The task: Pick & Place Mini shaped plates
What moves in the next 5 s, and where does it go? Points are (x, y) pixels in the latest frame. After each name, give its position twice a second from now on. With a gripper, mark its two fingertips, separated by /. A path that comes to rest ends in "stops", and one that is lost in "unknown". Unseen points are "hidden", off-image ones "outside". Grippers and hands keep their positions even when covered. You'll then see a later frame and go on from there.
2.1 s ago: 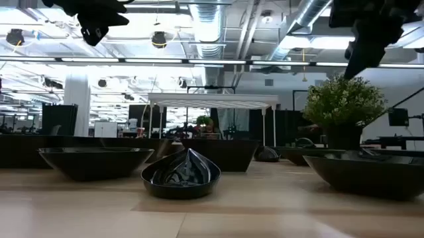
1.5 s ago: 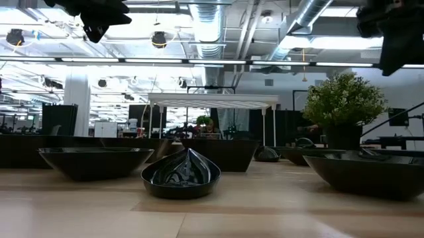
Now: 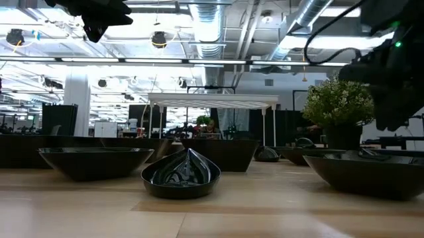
small black mini dish: (374, 156) (374, 156) (374, 156) (374, 156) (373, 156) (360, 148) (324, 123) (280, 84) (253, 77) (252, 91) hidden
robot's left gripper: (133, 34)/(132, 26) (133, 34)/(132, 26) (133, 33)/(131, 24) (133, 33)/(131, 24) (133, 33)/(131, 24) (133, 33)/(131, 24) (134, 33)/(132, 25) (136, 41)/(135, 32) stops
robot's right gripper: (380, 132)/(389, 133) (363, 144)/(373, 144) (371, 156)/(385, 154) (373, 165)/(384, 164) (374, 164)/(377, 164) (365, 156)/(365, 156) (349, 129)/(349, 129) (284, 82)/(284, 82) (253, 78)/(253, 78) (256, 96)/(256, 96) (256, 96)/(258, 97)

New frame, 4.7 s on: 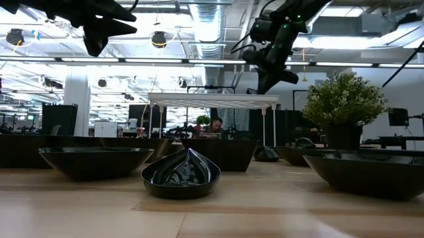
robot's right gripper: (258, 97)/(258, 97) (257, 94)/(260, 96) (241, 53)/(244, 55) (228, 86)/(230, 87) (239, 94)/(239, 94) (247, 98)/(247, 98) (256, 90)/(256, 90) (257, 86)/(262, 88) (255, 95)/(261, 97) stops

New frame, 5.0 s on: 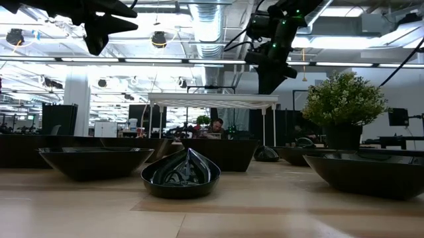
robot's left gripper: (138, 39)/(137, 30) (138, 38)/(137, 29) (138, 38)/(138, 28) (138, 37)/(138, 28) (138, 37)/(138, 28) (138, 37)/(138, 28) (138, 37)/(138, 28) (129, 41)/(128, 32) (128, 44)/(127, 35) (128, 19)/(125, 5) outside
robot's right gripper: (258, 96)/(263, 98) (259, 97)/(263, 98) (259, 100)/(262, 100) (261, 100)/(262, 100) (263, 101)/(263, 101) (260, 100)/(262, 100) (258, 91)/(264, 93) (266, 59)/(271, 60) (302, 5)/(305, 11) outside/(366, 9) outside

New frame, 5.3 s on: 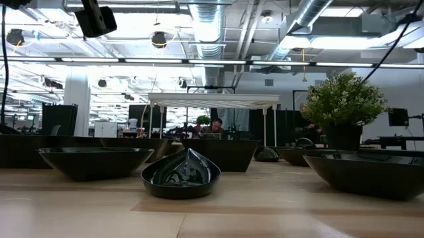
shallow black mini plate: hidden hidden hidden hidden hidden hidden (358, 44) (294, 48) (268, 66) (262, 78) (258, 88)
robot's left gripper: outside outside outside outside outside outside outside outside outside (147, 14)/(146, 4) (147, 17)/(146, 6)
robot's right gripper: outside outside outside outside outside outside (348, 48)/(348, 48) (284, 47)/(284, 47) (267, 70)/(267, 70) (255, 82)/(255, 82) (257, 92)/(257, 92)

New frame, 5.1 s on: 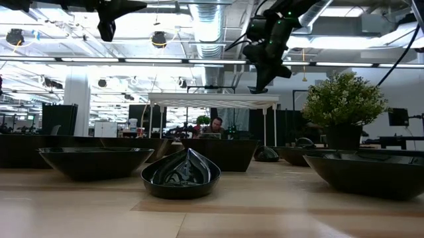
robot's left gripper: (147, 17)/(146, 7) (147, 18)/(146, 7) (147, 20)/(146, 11) (131, 64)/(130, 57) (49, 73)/(45, 60) (3, 88)/outside outside outside outside outside outside
robot's right gripper: (257, 92)/(257, 92) (258, 92)/(259, 93) (254, 75)/(256, 77) (251, 29)/(253, 32) outside outside outside outside outside stops

